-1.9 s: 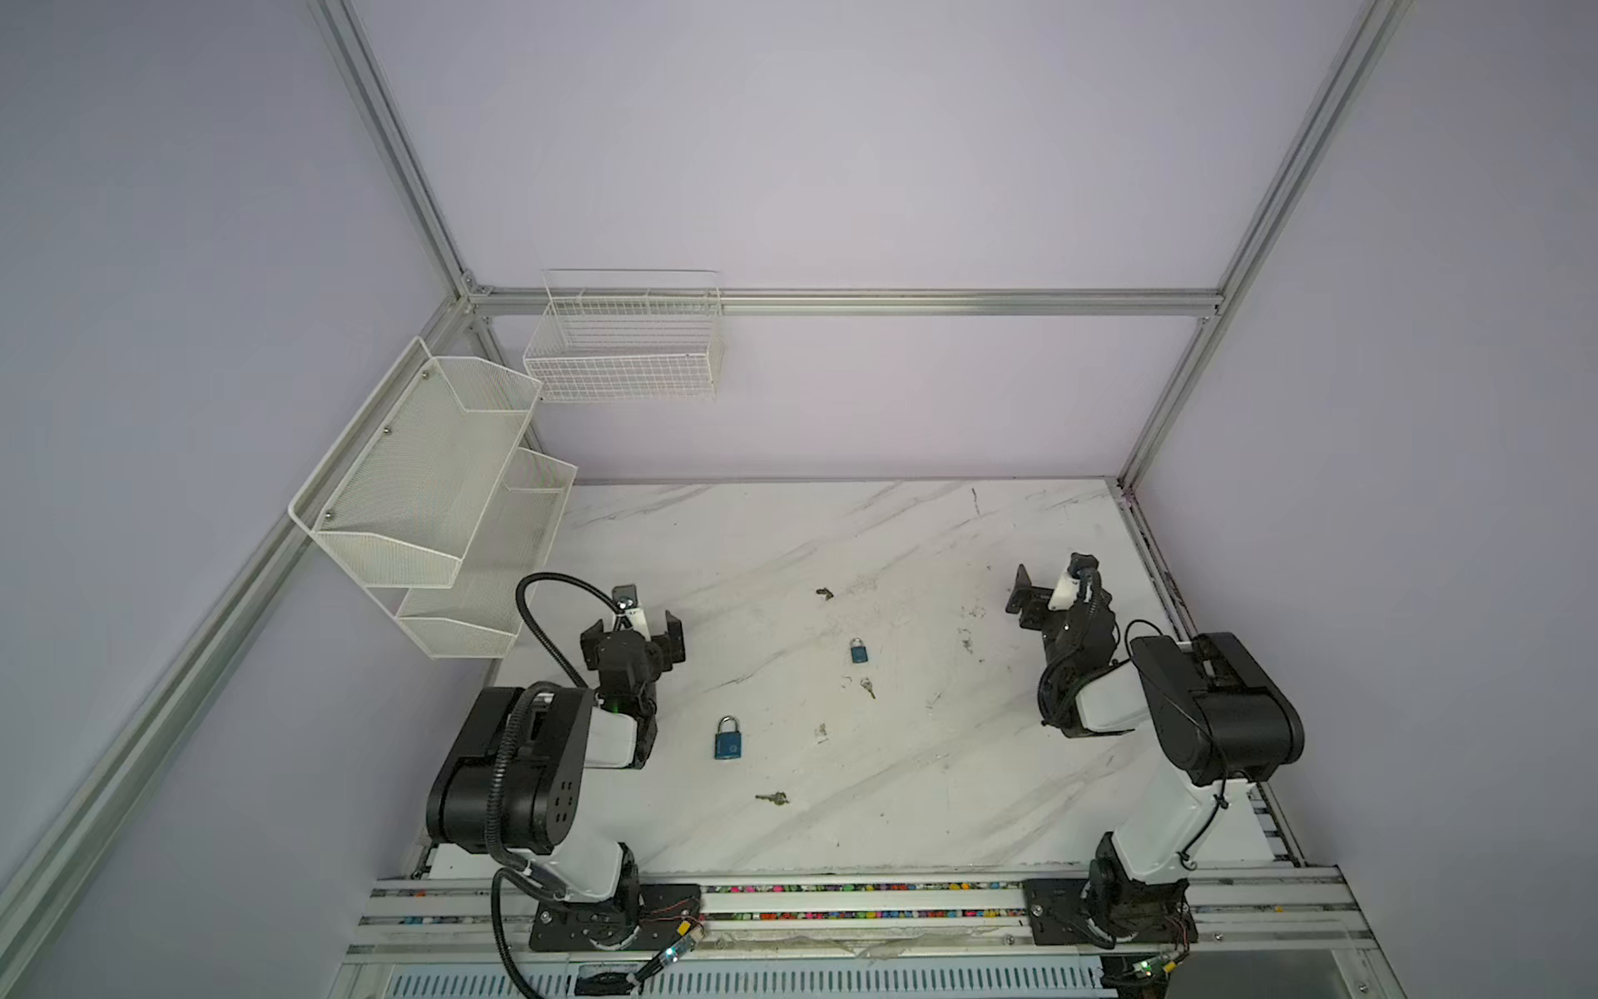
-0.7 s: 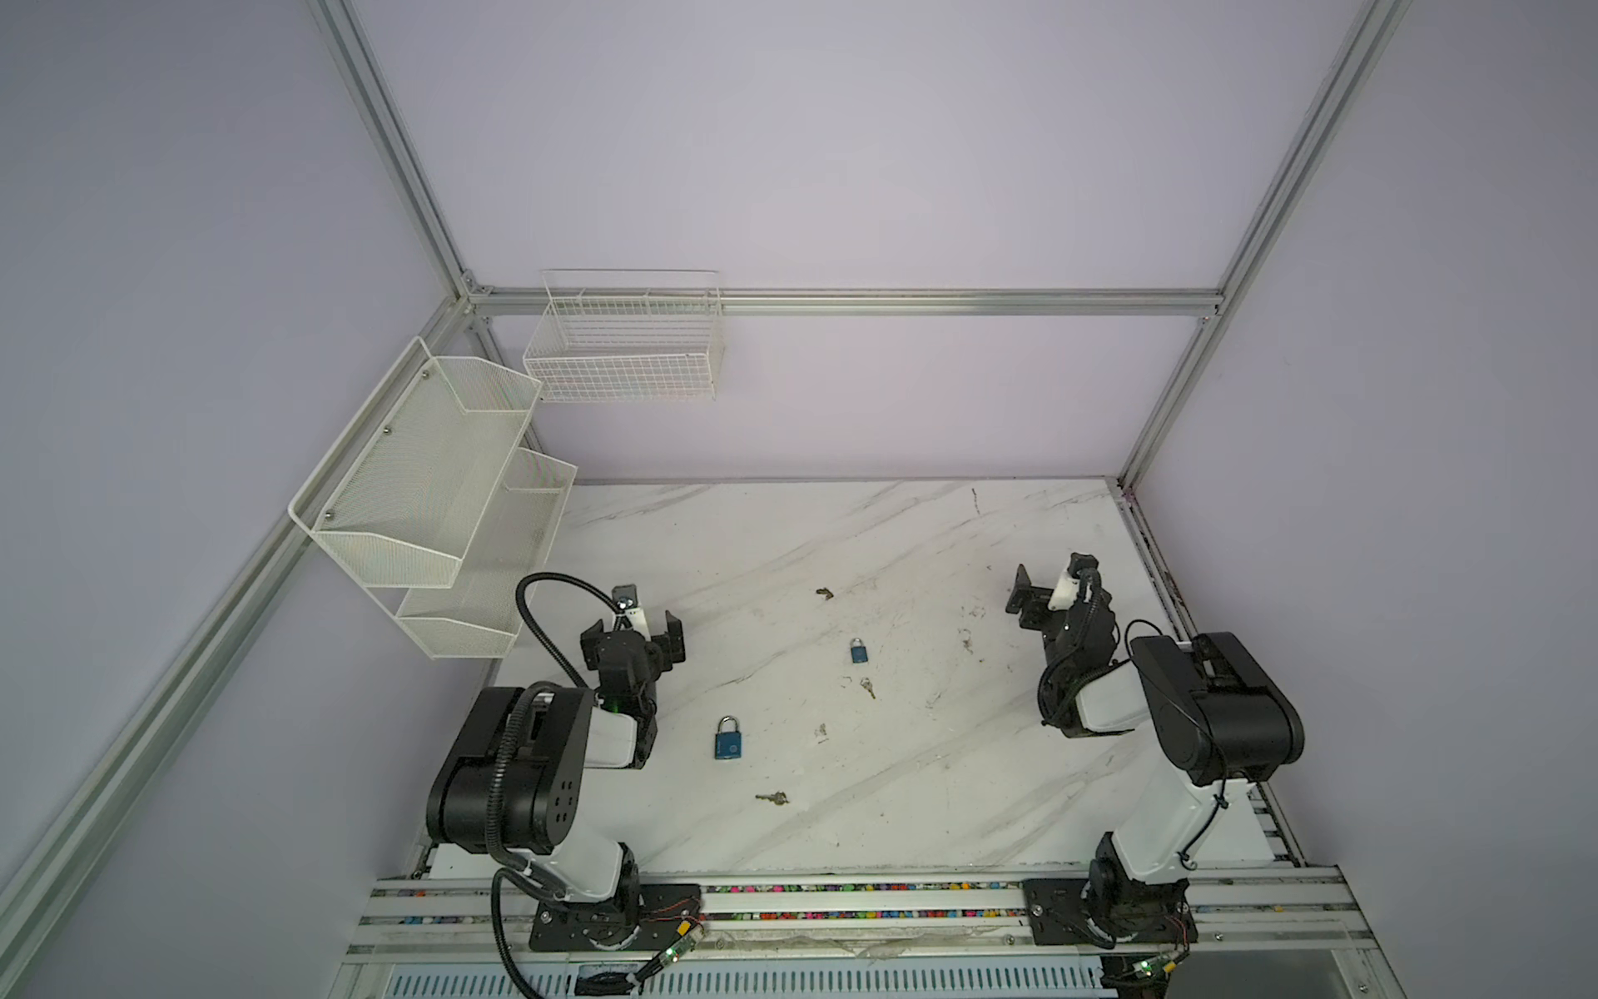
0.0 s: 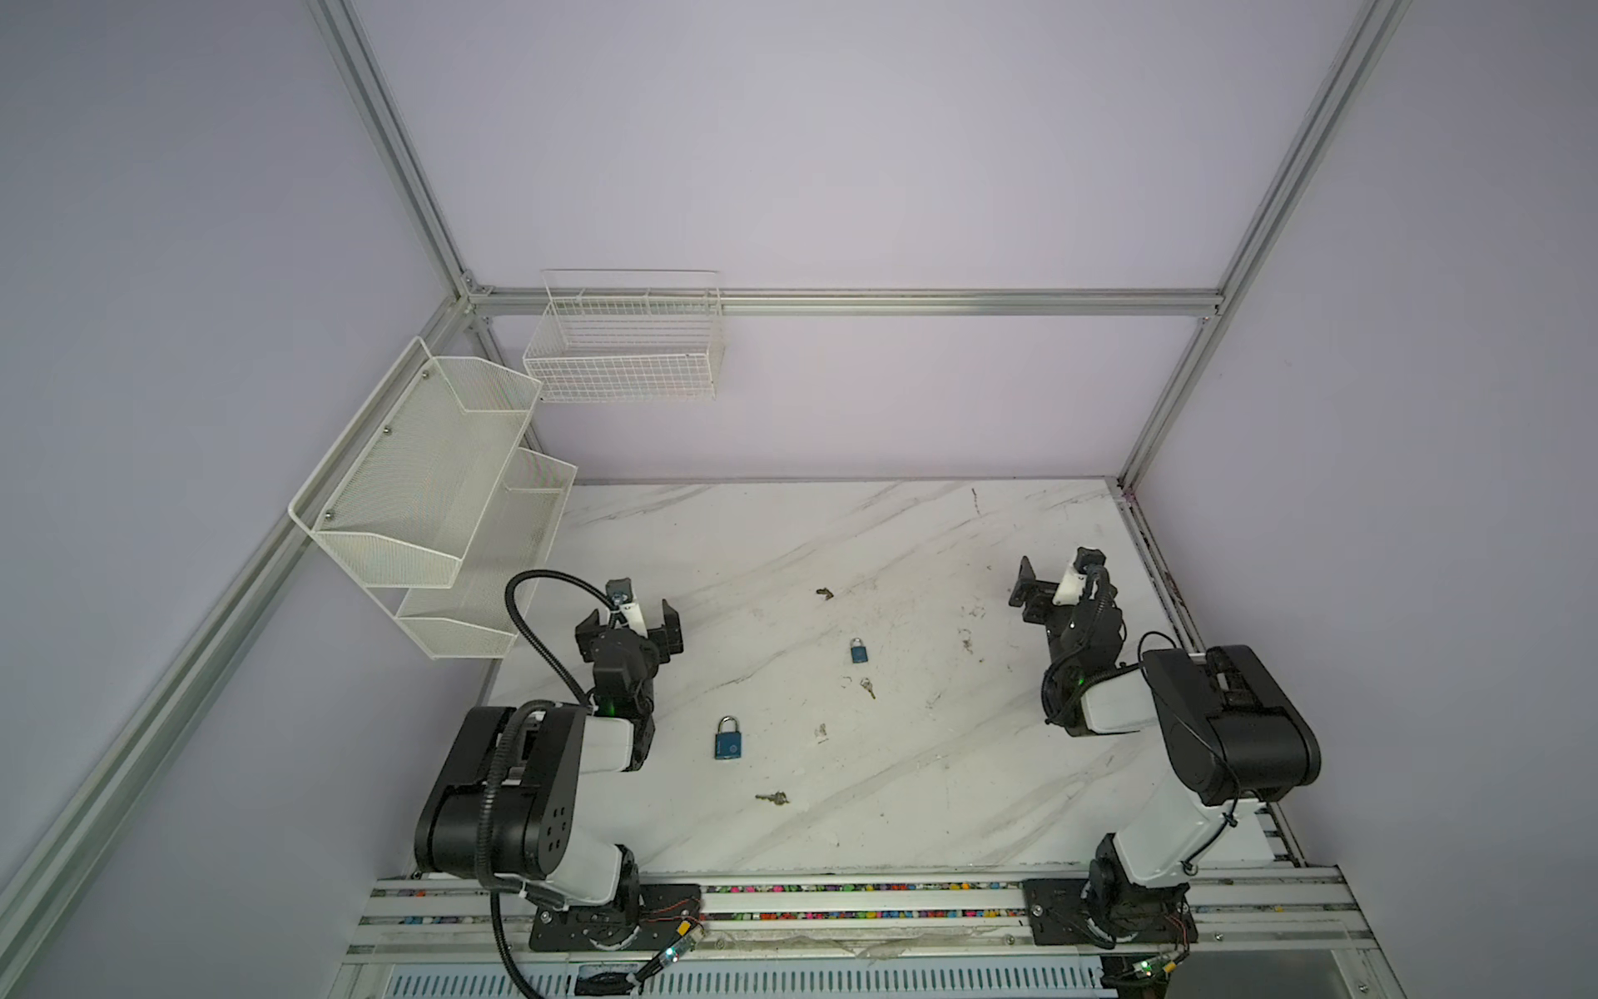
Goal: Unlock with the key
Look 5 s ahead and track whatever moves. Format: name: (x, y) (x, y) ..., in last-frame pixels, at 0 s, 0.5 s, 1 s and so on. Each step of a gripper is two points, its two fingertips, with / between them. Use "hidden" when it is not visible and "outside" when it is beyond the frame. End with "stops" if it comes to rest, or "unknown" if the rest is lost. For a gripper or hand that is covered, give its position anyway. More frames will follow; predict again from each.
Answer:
robot's left gripper: (600, 611)/(664, 603) (592, 619)/(657, 603) (610, 634)/(666, 605) (669, 637)/(720, 615) (727, 658)/(778, 643) (729, 675)/(781, 656) stops
robot's right gripper: (1025, 560)/(1084, 567) (1049, 521)/(1107, 540) (1032, 526)/(1078, 555) (969, 566)/(1018, 583) (880, 640)/(930, 638) (844, 676)/(885, 662) (846, 678)/(874, 665) (855, 680)/(875, 671) (861, 679)/(872, 674) (868, 675)/(871, 674) (863, 652)/(865, 651)

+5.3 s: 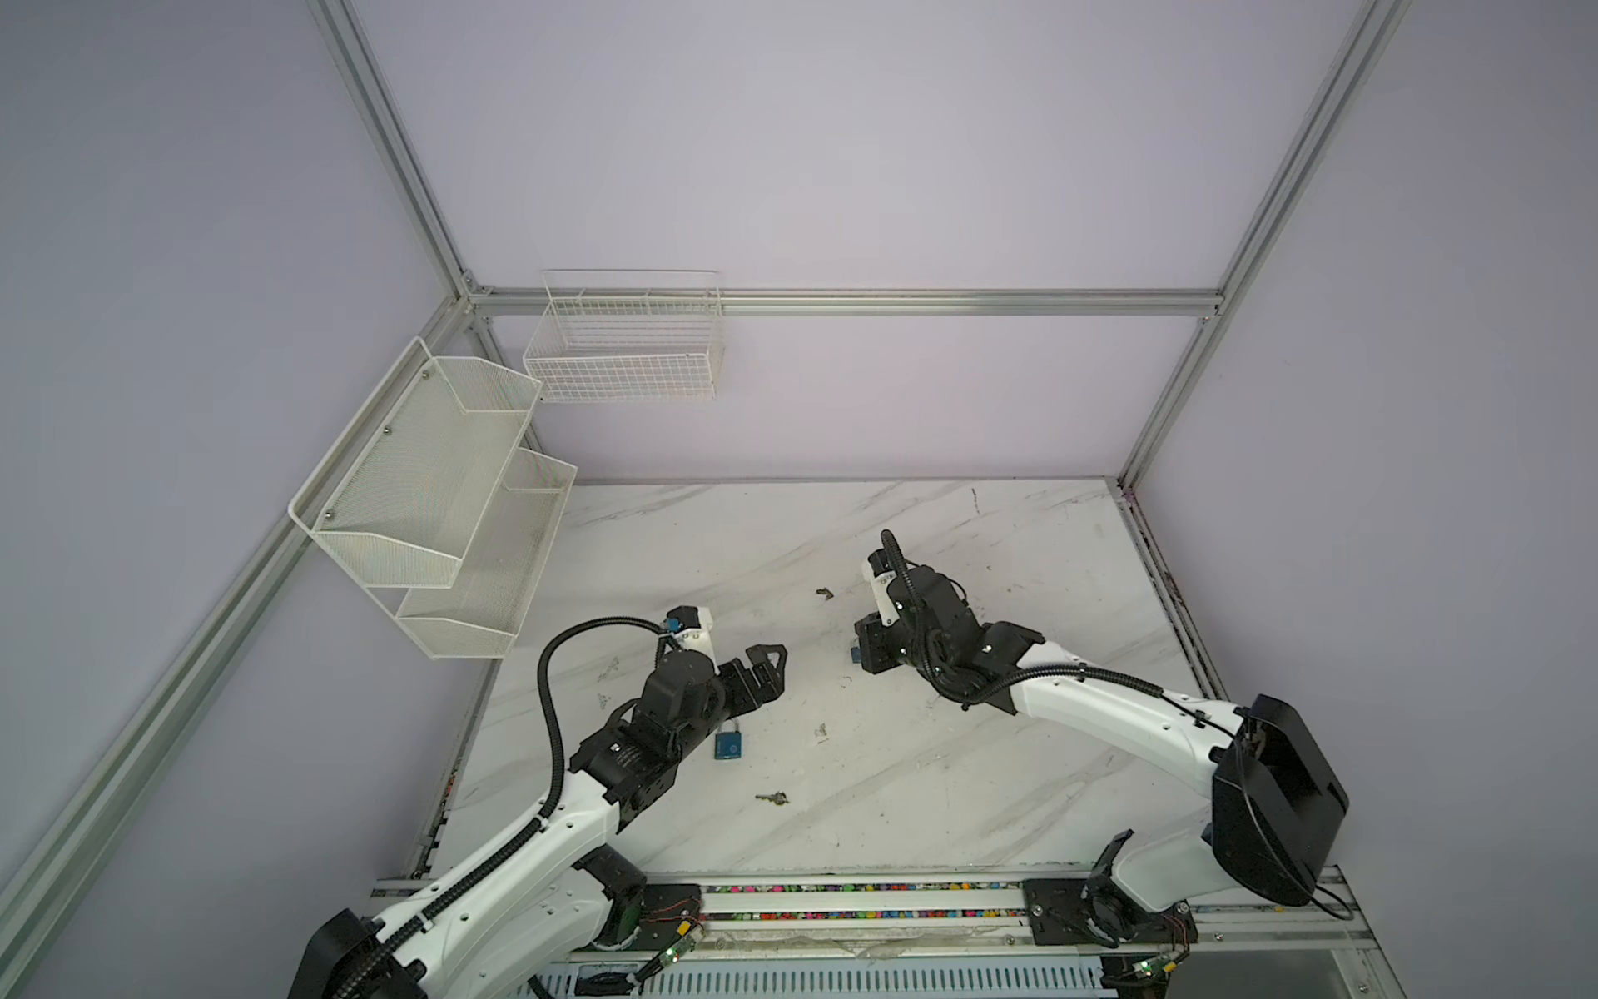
robot's left gripper: (733, 670)/(784, 650) (746, 661)/(781, 623) (766, 631)/(784, 583) (777, 625)/(784, 574) (776, 620)/(779, 568) (773, 610)/(773, 570) (777, 605)/(777, 578) (777, 600)/(777, 589) (777, 598)/(777, 596) (777, 594)/(778, 592) (790, 591)/(792, 590)
robot's right gripper: (857, 627)/(859, 627) (844, 617)/(846, 616) (796, 618)/(797, 618) (767, 619)/(769, 618) (759, 614)/(761, 613) (777, 614)/(778, 613) (779, 609)/(781, 609) (783, 604)/(785, 603) (783, 603)/(785, 602) (775, 607)/(797, 597) (815, 581)/(833, 576)

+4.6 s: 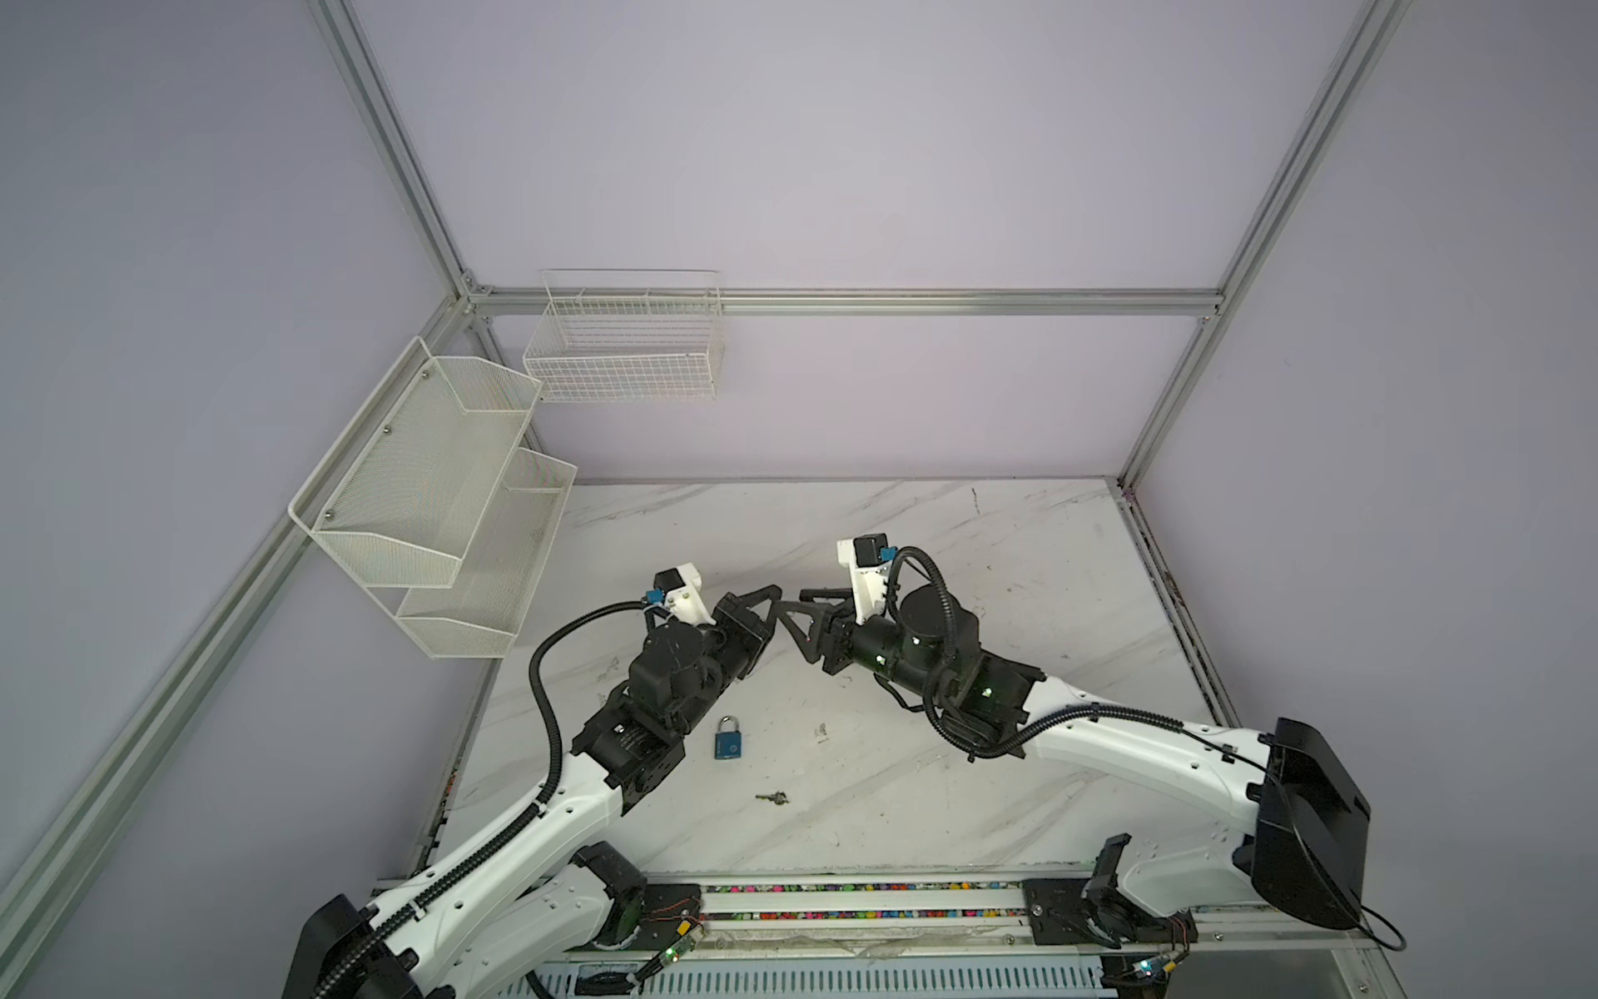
small silver key: (779, 597) (796, 589) (806, 578) (811, 574) (813, 574) (815, 574) (815, 577) (814, 579) (825, 576) (860, 567) (900, 595)
robot's left gripper: (778, 591)/(779, 589) (793, 585)/(795, 585) (802, 564)/(804, 564) (810, 565)/(811, 566) (812, 564)/(813, 564) (816, 564)/(817, 564) (816, 565)/(817, 565) (816, 565)/(817, 565) (815, 565)/(817, 565) (787, 551)/(823, 548) (802, 600)/(845, 590)
robot's right gripper: (776, 607)/(800, 596) (827, 578)/(842, 575) (819, 593)/(824, 591) (815, 588)/(817, 587) (814, 586)/(815, 586) (813, 587)/(813, 587) (816, 589)/(817, 589) (817, 588)/(818, 588) (818, 588)/(818, 588) (854, 574)/(855, 574) (908, 608)/(910, 609)

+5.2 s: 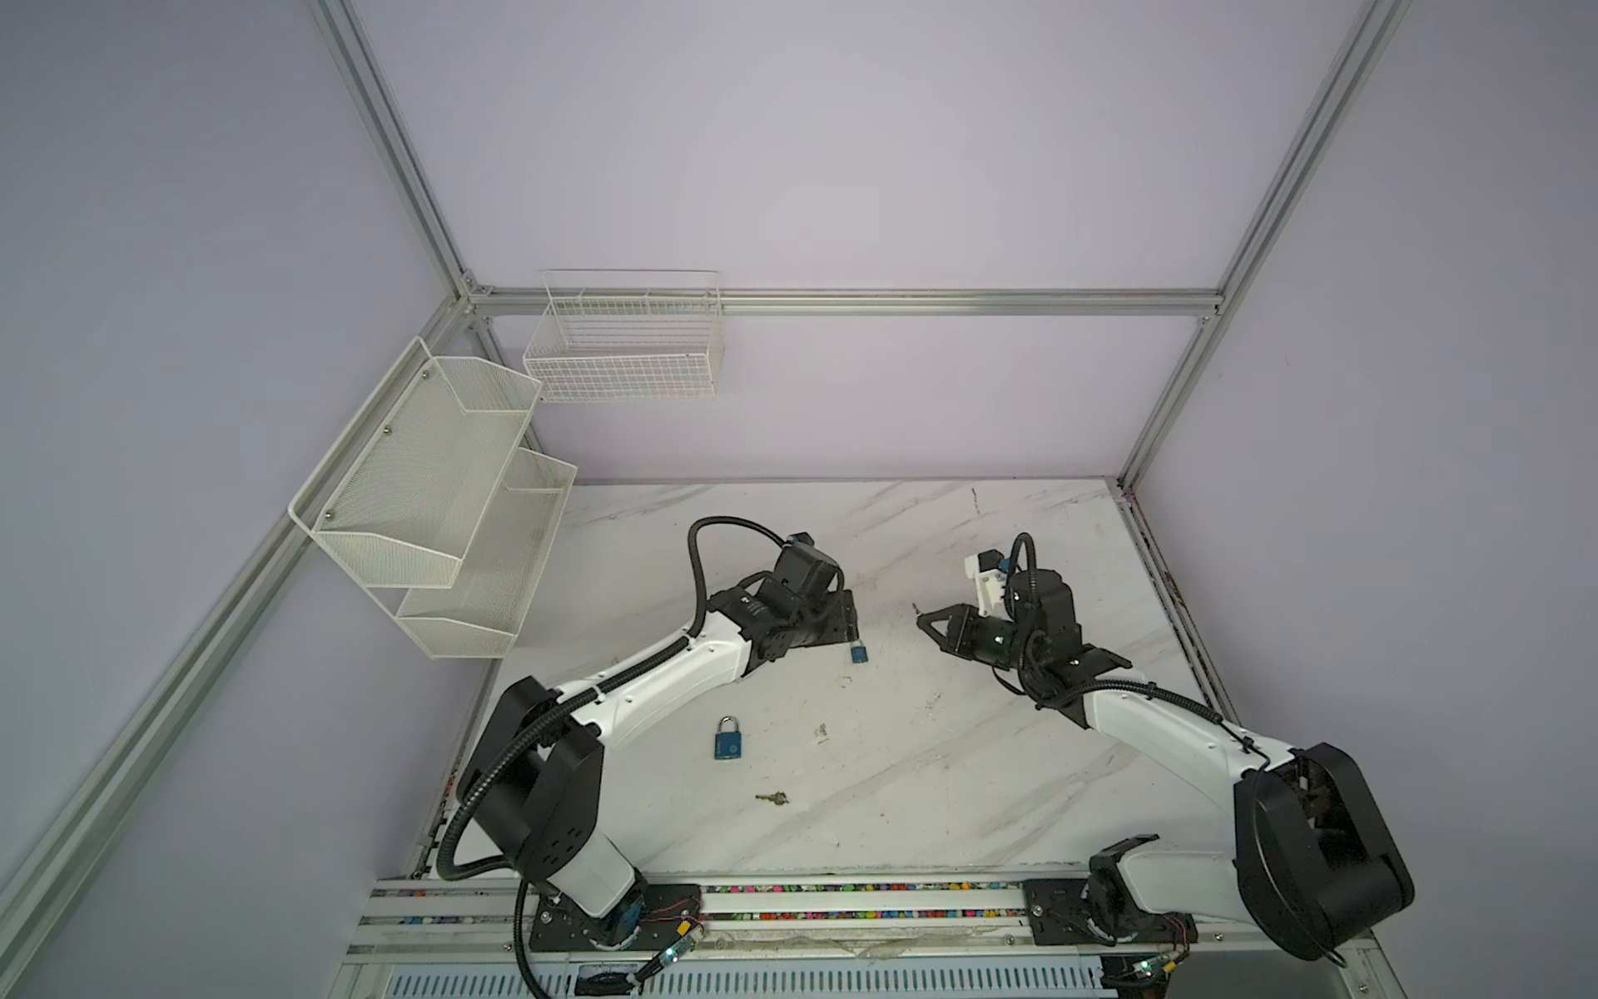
small silver key: (916, 612) (922, 613) (926, 614) (924, 617) (921, 622) (918, 623) (915, 625) (915, 627) (917, 626) (900, 628) (854, 665)
robot's left gripper: (812, 621)/(857, 615) (841, 634)/(884, 637) (835, 654)/(872, 657) (838, 650)/(873, 653) (836, 654)/(866, 655) (841, 657)/(865, 657) (842, 658)/(863, 656) (846, 656)/(862, 655) (845, 659)/(859, 657) (815, 643)/(828, 638) (805, 629)/(818, 623)
robot's right gripper: (920, 620)/(922, 621) (928, 623)/(930, 624) (930, 623)/(931, 624) (928, 623)/(930, 623) (926, 628)/(928, 629) (923, 631)/(925, 632) (918, 632)/(920, 632) (918, 632)/(919, 632) (923, 634)/(925, 635) (904, 637)/(906, 637) (858, 673)/(860, 673)

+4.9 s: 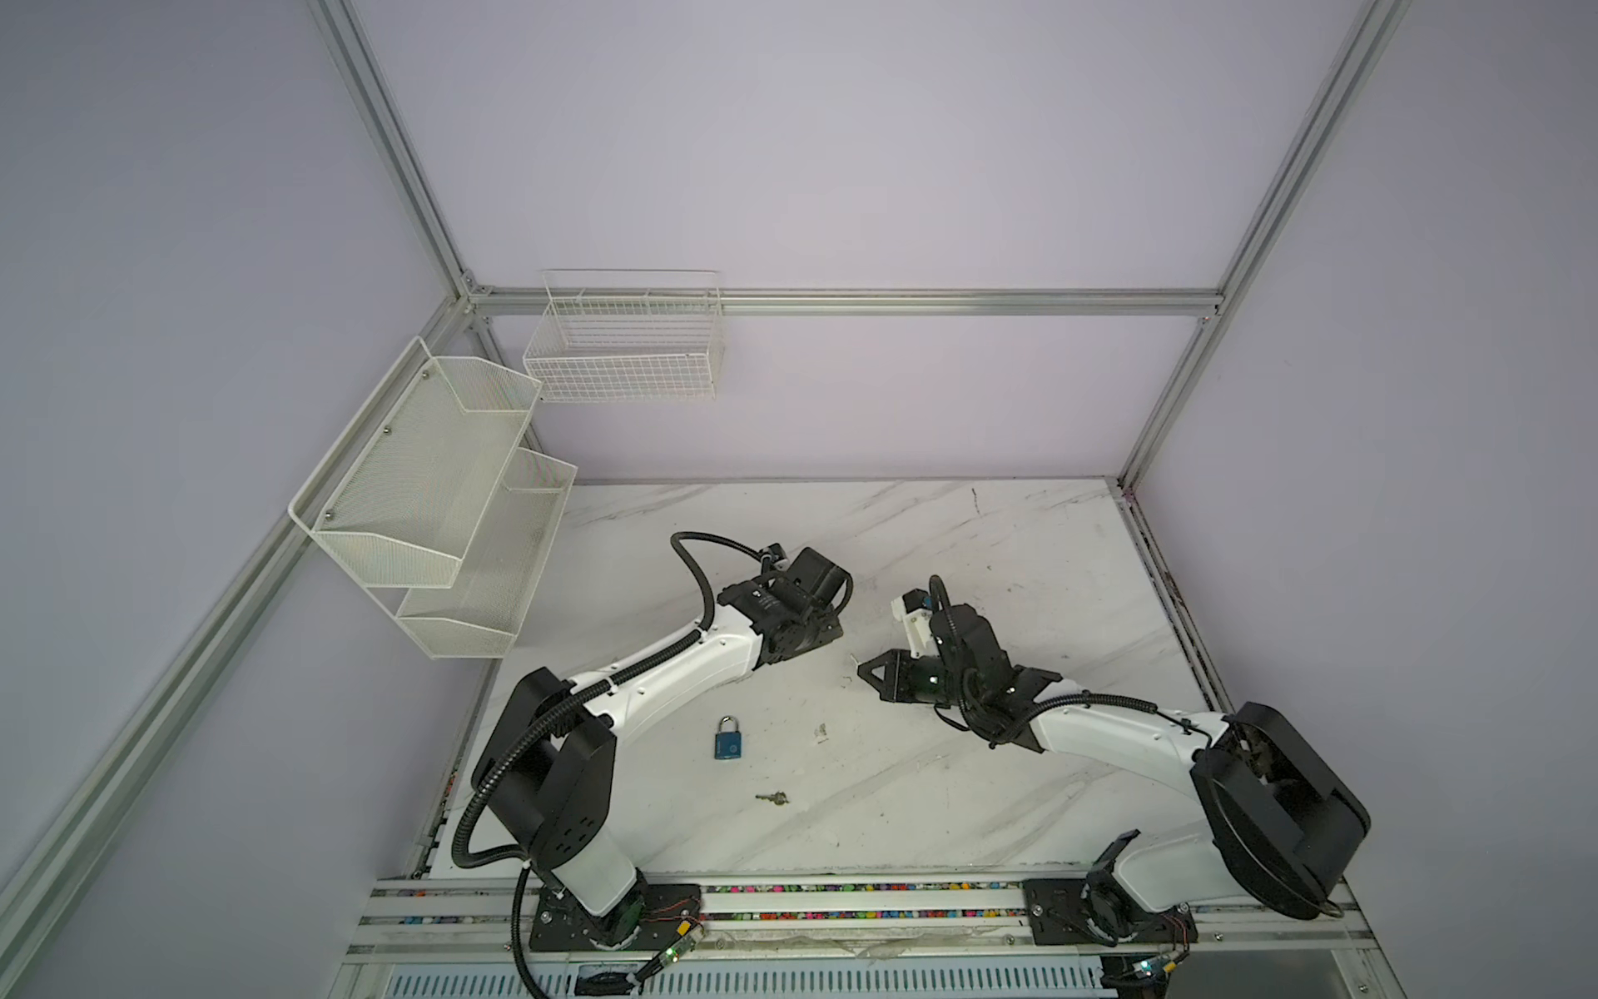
small silver key: (859, 664) (826, 667) (818, 656) (817, 651) (819, 649) (816, 647) (814, 647) (818, 642) (817, 644) stops
robot's right gripper: (861, 670)/(863, 670) (827, 673)/(828, 674) (820, 667)/(821, 668) (818, 660)/(819, 661) (819, 655)/(820, 656) stops

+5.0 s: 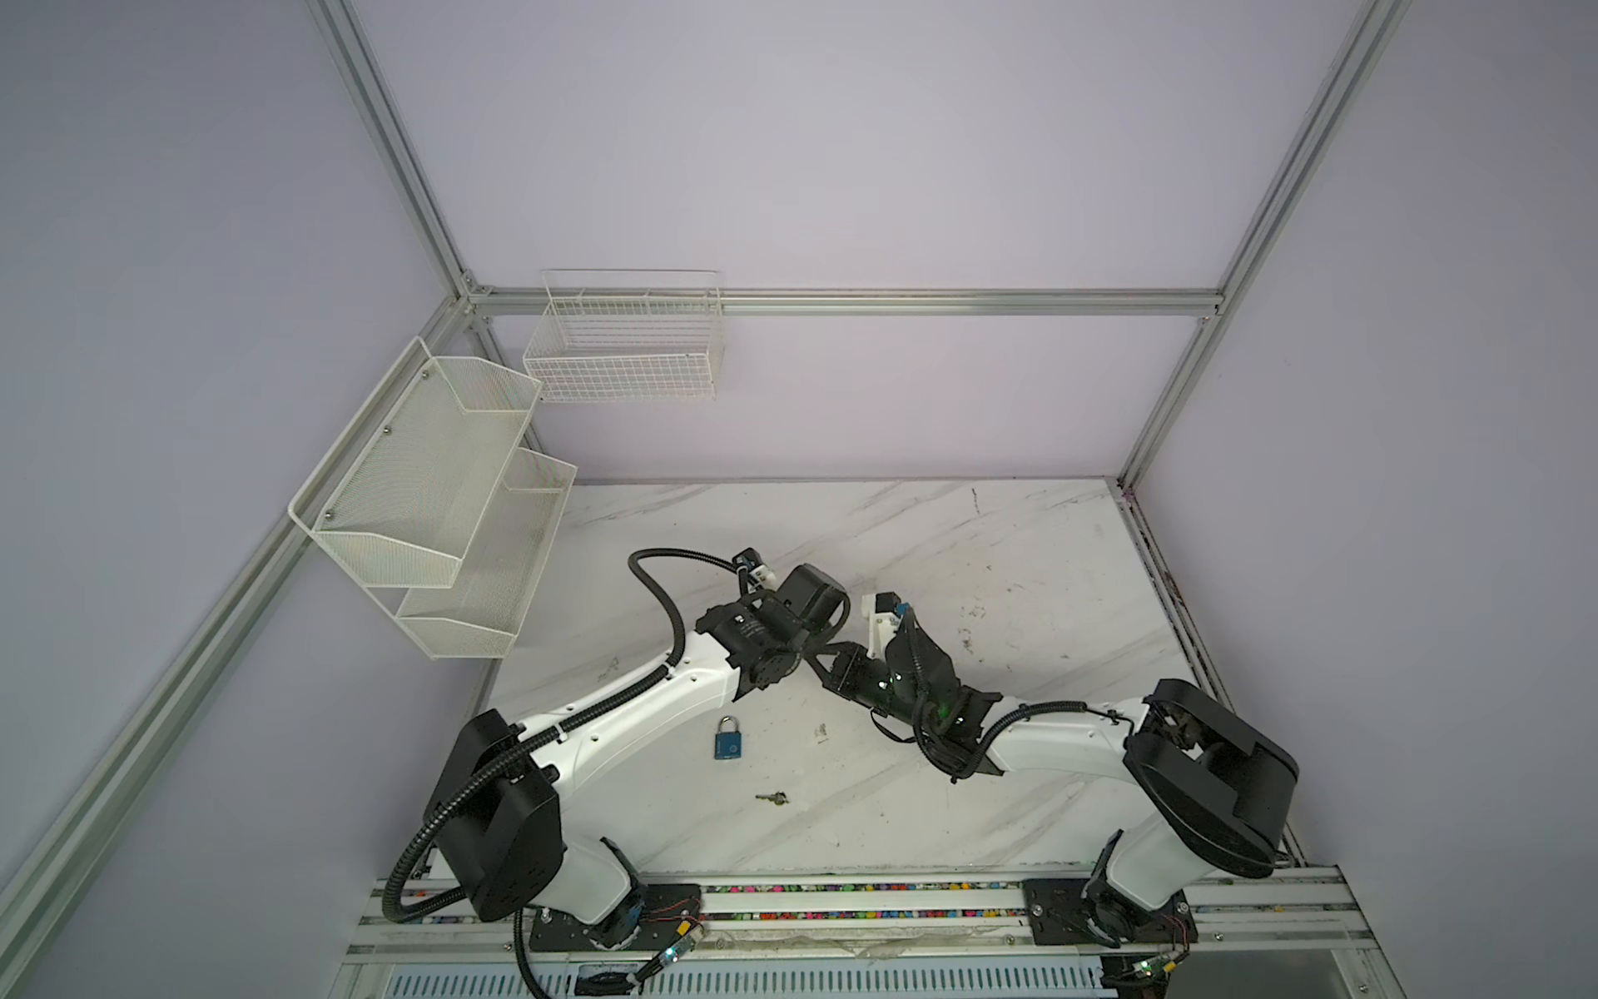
small silver key: (804, 647) (806, 645) (807, 644) (809, 642) (811, 642) (808, 642) (814, 633) (821, 624) stops
robot's right gripper: (807, 650)/(808, 651) (808, 647)/(809, 648) (809, 645)/(810, 646) (806, 645)/(807, 646) (807, 643)/(808, 644) (807, 648)/(815, 651) (815, 633)/(820, 635) (817, 624)/(820, 626) stops

